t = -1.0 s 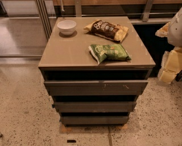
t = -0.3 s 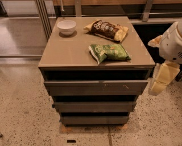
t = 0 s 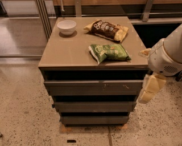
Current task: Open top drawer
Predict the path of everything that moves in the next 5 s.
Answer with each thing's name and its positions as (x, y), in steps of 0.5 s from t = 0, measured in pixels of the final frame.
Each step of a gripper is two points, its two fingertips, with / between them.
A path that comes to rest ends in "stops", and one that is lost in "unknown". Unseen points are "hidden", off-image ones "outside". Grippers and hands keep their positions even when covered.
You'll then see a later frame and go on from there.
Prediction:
robot gripper: (139, 54)/(142, 102) (129, 65)/(131, 109) (126, 69)/(128, 112) (125, 72)/(127, 115) (123, 77)/(125, 119) (119, 77)/(120, 116) (115, 76)/(117, 113) (114, 75)/(115, 110) (112, 76)/(113, 108) (109, 75)/(111, 106) (107, 74)/(108, 105)

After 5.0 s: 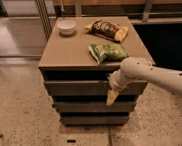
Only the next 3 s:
dark gray top drawer: (96, 85) (96, 85) (96, 85) (96, 86) (96, 88) (96, 90) (96, 93)
robot gripper: (107, 74)/(108, 105) (107, 75)/(109, 105) (108, 76)/(110, 106) (109, 78)/(112, 108) (110, 81)/(114, 112) (112, 85)/(117, 119) (113, 89)/(121, 125)

